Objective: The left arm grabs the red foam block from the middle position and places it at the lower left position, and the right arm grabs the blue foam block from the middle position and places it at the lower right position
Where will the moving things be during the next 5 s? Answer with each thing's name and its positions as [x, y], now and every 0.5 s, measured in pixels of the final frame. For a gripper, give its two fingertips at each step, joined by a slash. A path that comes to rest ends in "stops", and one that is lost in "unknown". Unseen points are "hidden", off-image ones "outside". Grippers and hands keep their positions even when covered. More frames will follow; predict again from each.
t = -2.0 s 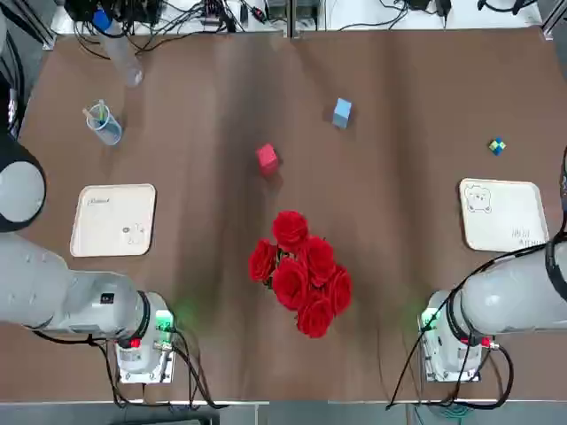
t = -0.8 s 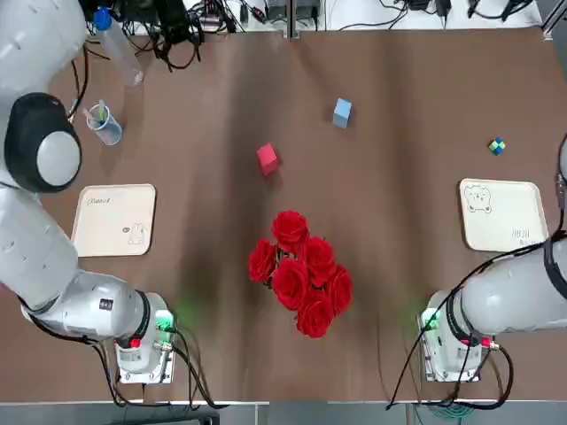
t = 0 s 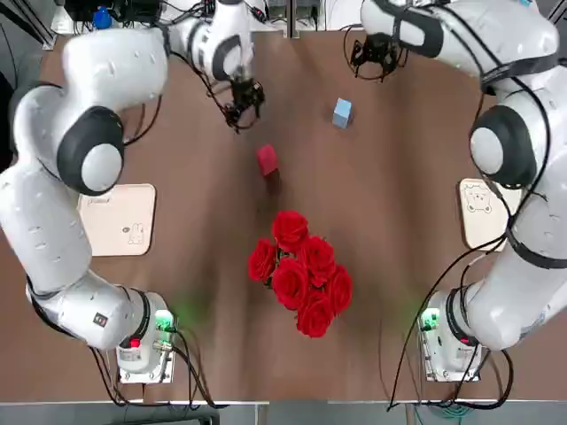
red foam block: [267, 158] [267, 158] [266, 160] [265, 161] [248, 138] [214, 125] [168, 135] [118, 159] [97, 179] [96, 195] [96, 202]
blue foam block: [341, 112] [341, 112] [341, 112] [341, 112] [341, 112] [343, 111] [367, 90] [405, 55] [450, 43] [490, 53] [501, 92]
left gripper: [234, 128]/[259, 118] [253, 162]/[276, 150] [254, 165]/[275, 154] [254, 167]/[273, 158] [237, 143]/[257, 133] [203, 129]/[223, 118] [158, 139]/[177, 127] [107, 163]/[125, 149] [87, 184]/[104, 169] [87, 201]/[104, 186] [82, 203]/[102, 188]
right gripper: [356, 73]/[383, 78] [348, 79]/[371, 91] [340, 90]/[364, 101] [332, 101]/[356, 111] [333, 107]/[352, 113] [334, 106]/[353, 111] [358, 82]/[377, 86] [396, 44]/[417, 47] [440, 32]/[463, 33] [481, 46]/[504, 42] [490, 87]/[514, 81]

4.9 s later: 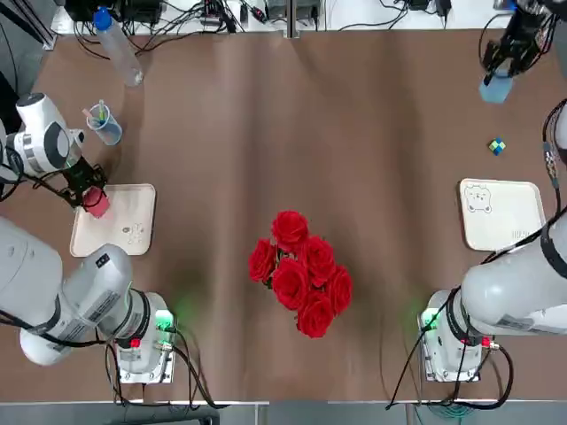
blue foam block: [496, 87] [520, 115] [532, 157] [537, 172] [530, 186] [530, 197] [524, 202] stops
left gripper: [86, 207]/[104, 192] [67, 188]/[93, 169] [60, 99]/[94, 82] [73, 44]/[108, 33] [88, 33]/[123, 28] stops
right gripper: [485, 81]/[509, 76] [510, 110]/[534, 103] [523, 154]/[542, 147] [528, 170]/[547, 163] [521, 185]/[540, 178] [521, 197]/[539, 189] [519, 200]/[537, 192] [527, 177]/[543, 170] [507, 123]/[528, 118] [487, 69]/[513, 65] [474, 26]/[505, 25]

